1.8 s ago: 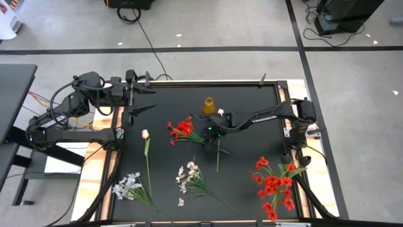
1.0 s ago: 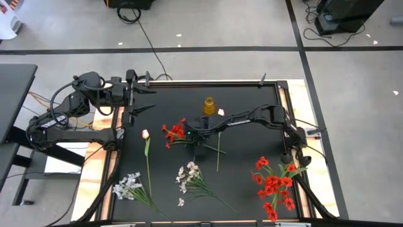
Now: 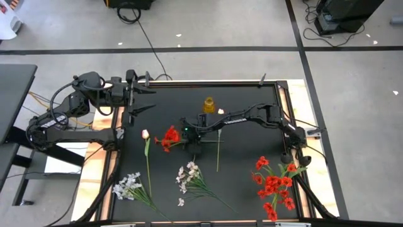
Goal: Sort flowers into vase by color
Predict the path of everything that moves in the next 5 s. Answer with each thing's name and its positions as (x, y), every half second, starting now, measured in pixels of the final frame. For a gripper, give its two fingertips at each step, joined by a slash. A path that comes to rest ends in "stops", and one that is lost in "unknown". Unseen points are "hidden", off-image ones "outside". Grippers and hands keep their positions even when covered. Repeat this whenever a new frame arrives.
red flower bunch with dark stem: (180, 139) (178, 128) (183, 118) (218, 111) (253, 104) (295, 108) (341, 120) (360, 124) (353, 138) (341, 170) (329, 180)
robot's right gripper: (189, 143)/(189, 143) (182, 135)/(182, 134) (189, 129)/(189, 128) (212, 127)/(212, 126) (243, 120)/(243, 120) (289, 112)/(289, 111) (328, 128)/(327, 128) (347, 137)/(346, 137) (333, 149)/(332, 148) (328, 184)/(327, 184) (307, 189)/(306, 188)

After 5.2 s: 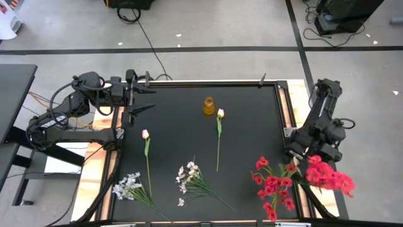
red flower bunch with dark stem: (323, 177) (318, 182) (320, 180) (291, 152) (259, 117) (233, 120) (226, 123) (221, 124) stops
red flower bunch with light leaves: (275, 186) (273, 186) (269, 166) (266, 158) (261, 154) (258, 153) (257, 151) stops
clear glass vase: (274, 197) (273, 200) (271, 201) (257, 194) (246, 187) (233, 178) (230, 176) (232, 178) (236, 180) stops
robot's right gripper: (307, 185)/(306, 185) (305, 190)/(304, 189) (304, 187)/(303, 186) (280, 161)/(280, 160) (252, 128)/(252, 128) (231, 128)/(232, 128) (225, 127)/(228, 128) (221, 116)/(225, 118) (224, 146)/(229, 148) (230, 183)/(240, 186) (233, 177)/(246, 181)

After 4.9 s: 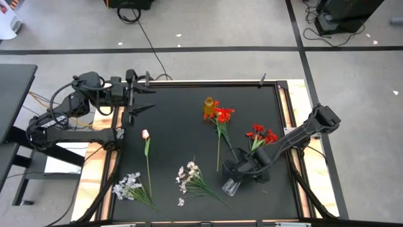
red flower bunch with light leaves: (258, 148) (259, 149) (261, 150) (258, 147) (255, 142) (247, 130) (239, 128) (259, 150) (255, 156) stops
clear glass vase: (236, 180) (236, 178) (239, 183) (243, 185) (248, 182) (253, 177) (255, 176) (256, 180) (258, 182) (259, 178) (257, 177)
robot's right gripper: (232, 177)/(245, 180) (232, 175)/(244, 179) (240, 175)/(252, 179) (242, 176)/(252, 179) (245, 170)/(254, 171) (247, 163)/(255, 162) (249, 166)/(255, 159) (252, 178)/(255, 168) (255, 181)/(257, 171) (256, 180)/(258, 170) (253, 179)/(255, 169)

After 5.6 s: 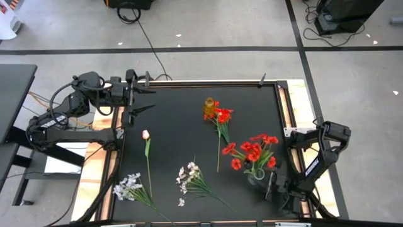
robot's right gripper: (252, 179)/(254, 168) (253, 183)/(256, 168) (256, 180)/(259, 165) (260, 182)/(261, 166) (267, 177)/(265, 162) (275, 171)/(273, 159) (287, 139)/(283, 131) (288, 116)/(283, 110) (256, 100)/(256, 94) (222, 86)/(228, 85) (223, 115)/(231, 113)

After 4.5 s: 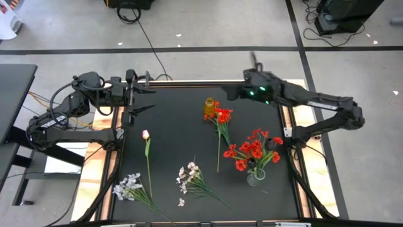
red flower bunch with dark stem: (222, 124) (222, 124) (222, 124) (222, 124) (220, 125) (220, 120) (221, 111) (222, 101) (242, 95) (269, 106) (291, 117)
robot's right gripper: (222, 86)/(228, 85) (223, 115)/(231, 113) (221, 131)/(231, 124) (223, 138)/(229, 132) (222, 136)/(225, 133) (222, 135)/(223, 135) (219, 126)/(220, 126) (220, 117)/(220, 117) (236, 113)/(236, 113) (254, 118)/(254, 117) (265, 142)/(265, 141)

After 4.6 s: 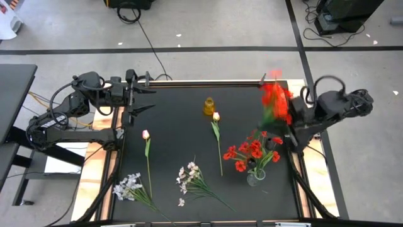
red flower bunch with dark stem: (274, 108) (295, 119) (316, 130) (327, 128) (337, 122) (375, 116) (343, 166) (309, 183) (294, 174) (288, 170) (282, 167)
robot's right gripper: (258, 127)/(258, 126) (274, 141)/(273, 140) (299, 141)/(298, 140) (292, 118)/(292, 117) (299, 124)/(299, 122) (340, 134)/(340, 134) (328, 186)/(327, 185) (287, 189)/(287, 188) (279, 179)/(279, 178) (275, 175)/(273, 173) (273, 174)/(271, 171)

